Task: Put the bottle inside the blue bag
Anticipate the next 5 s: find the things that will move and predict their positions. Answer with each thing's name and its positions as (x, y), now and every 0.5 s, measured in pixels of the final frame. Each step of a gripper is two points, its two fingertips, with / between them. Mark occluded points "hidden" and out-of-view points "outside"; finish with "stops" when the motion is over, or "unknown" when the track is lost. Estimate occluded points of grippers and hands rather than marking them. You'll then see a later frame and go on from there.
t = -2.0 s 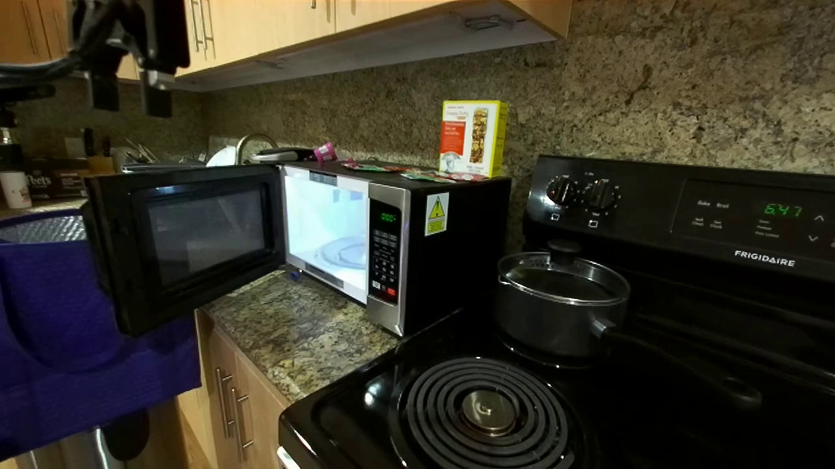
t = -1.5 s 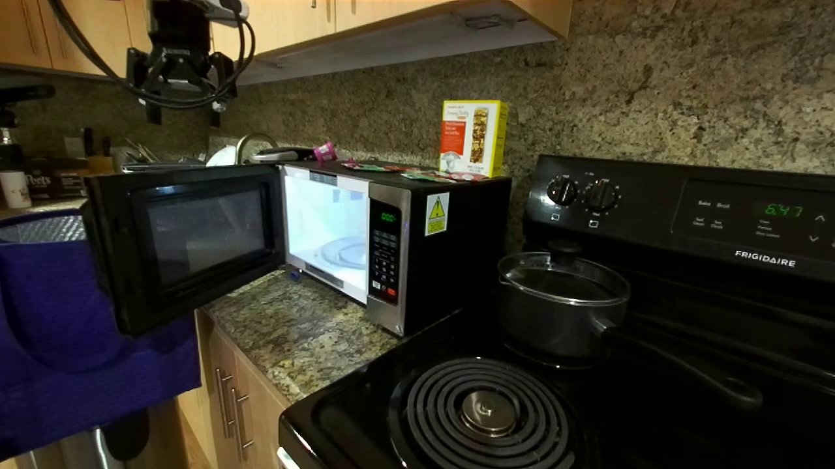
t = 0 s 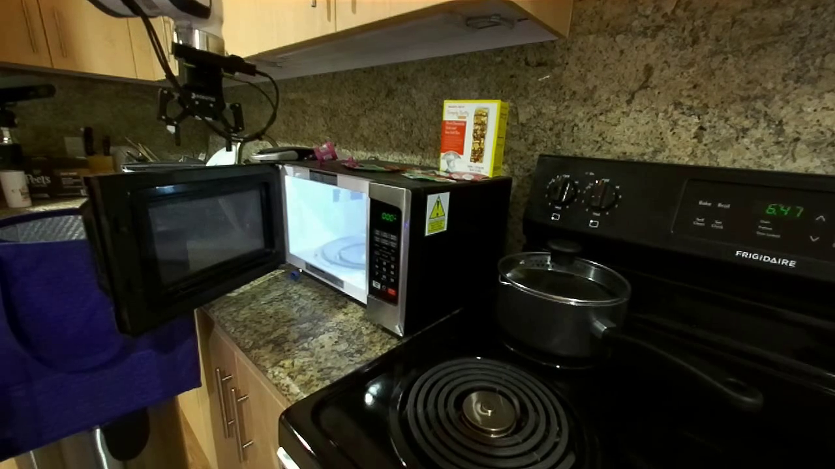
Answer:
gripper: (228, 152)/(180, 148) (230, 169)/(193, 169) (246, 173)/(212, 175) (252, 190)/(220, 194) (252, 184)/(221, 189) (254, 181)/(222, 185) (259, 188)/(229, 193) (261, 186)/(232, 192) (261, 185)/(232, 191) (265, 186)/(236, 193) (263, 195)/(243, 200)

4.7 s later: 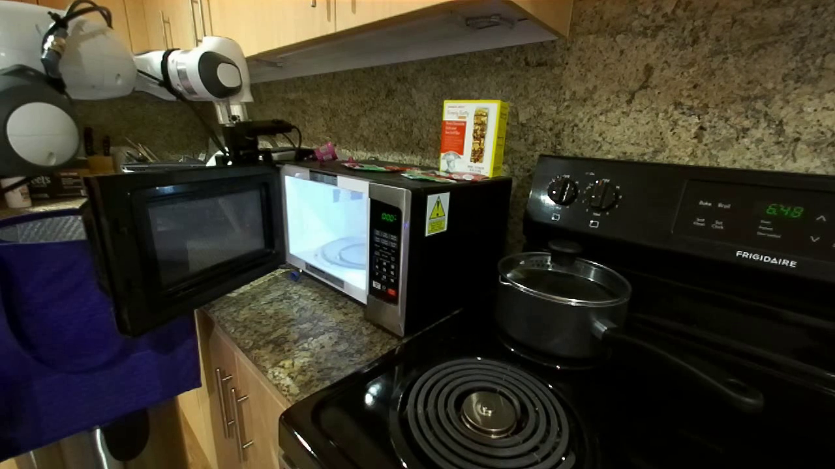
clear plastic soda bottle with red label: hidden hidden hidden (216, 192) (181, 163) (148, 139) (129, 138) (127, 144) (117, 136) (100, 115) (87, 125)
gripper: (266, 189)/(239, 196) (261, 197)/(247, 201) (258, 193)/(247, 195) (218, 162)/(204, 162) (184, 126)/(168, 124) (154, 102)/(135, 99) (138, 104)/(116, 100) (136, 112)/(114, 109) (129, 101)/(107, 98) (108, 69)/(86, 67) (95, 82)/(76, 80)

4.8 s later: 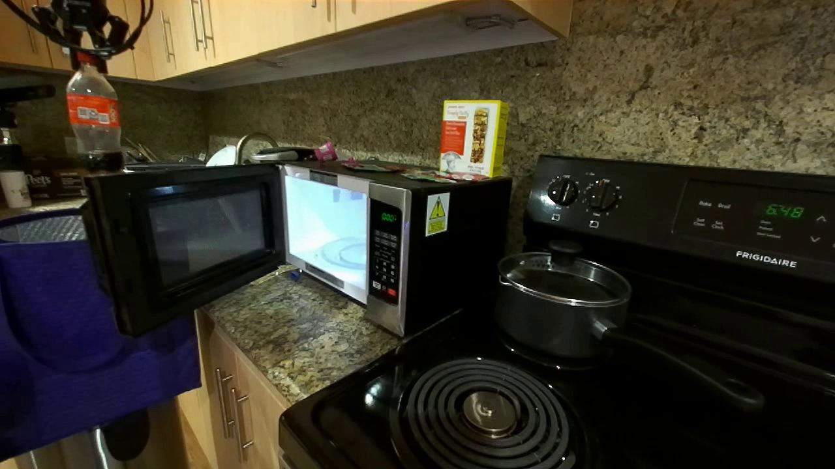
clear plastic soda bottle with red label: (94, 115) (77, 142) (78, 157) (89, 171) (102, 191) (105, 205) (106, 213) (102, 218) hidden hidden hidden
gripper: (102, 73)/(81, 71) (91, 101)/(73, 99) (95, 117)/(78, 115) (112, 132)/(96, 130) (120, 154)/(106, 153) (121, 166)/(108, 165) (121, 173)/(109, 172) (116, 179)/(100, 179) (133, 169)/(102, 168) (151, 120)/(121, 122) (157, 48)/(129, 50)

